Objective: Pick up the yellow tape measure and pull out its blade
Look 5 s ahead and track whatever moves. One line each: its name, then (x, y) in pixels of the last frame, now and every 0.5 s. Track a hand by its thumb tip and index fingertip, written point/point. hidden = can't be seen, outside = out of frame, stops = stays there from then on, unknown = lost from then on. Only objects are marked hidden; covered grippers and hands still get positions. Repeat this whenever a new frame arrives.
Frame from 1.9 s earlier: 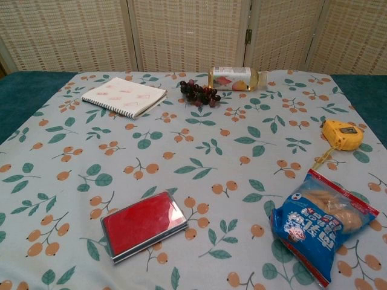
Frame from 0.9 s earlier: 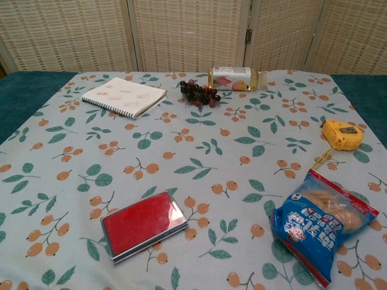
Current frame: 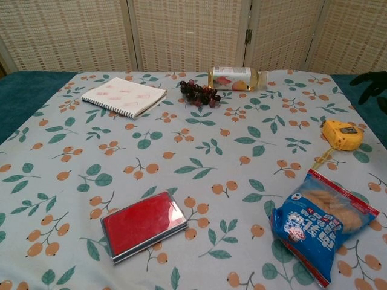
yellow tape measure: (342, 135) (342, 135) (337, 140) (337, 140) (337, 140) (339, 144) (343, 151) (344, 152) (342, 150) (339, 148) (338, 147)
right robot hand: (380, 100)/(350, 84) (355, 110)/(332, 97) (332, 125)/(308, 112) (344, 131)/(324, 103) (347, 133)/(332, 103) (338, 135)/(323, 113) (338, 140)/(318, 113) (356, 146)/(332, 108) (355, 155)/(330, 113) (344, 157)/(323, 117) (343, 158)/(323, 121)

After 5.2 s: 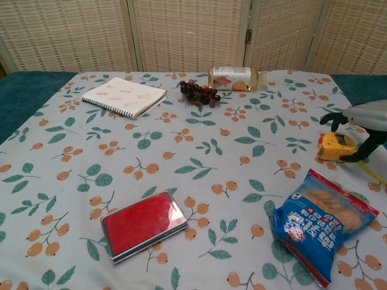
yellow tape measure: (337, 147) (337, 147) (320, 141) (262, 119) (205, 99) (178, 93) (171, 93) (168, 97) stops
left robot hand: outside outside outside (29, 100)/(40, 20) (96, 80)/(111, 3) (139, 83)/(160, 6) (161, 92)/(185, 18) (164, 95)/(187, 23) (162, 96)/(182, 26) (158, 90)/(178, 35) (151, 59)/(171, 51)
right robot hand: (340, 158)/(320, 123) (339, 159)/(327, 134) (324, 153)/(306, 128) (264, 132)/(254, 103) (205, 111)/(206, 81) (176, 105)/(181, 76) (167, 104)/(174, 76) (164, 108)/(171, 80) stops

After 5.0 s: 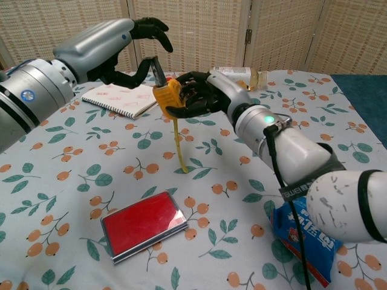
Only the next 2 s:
yellow tape measure: (169, 98) (170, 97) (178, 93) (212, 95) (267, 106)
left robot hand: (151, 59)/(171, 51) (150, 57)/(163, 62) (131, 45)/(141, 51) (84, 24)/(98, 37) (44, 13)/(60, 29)
right robot hand: (166, 109)/(174, 82) (168, 109)/(175, 82) (178, 106)/(183, 79) (218, 109)/(219, 83) (274, 120)/(271, 94)

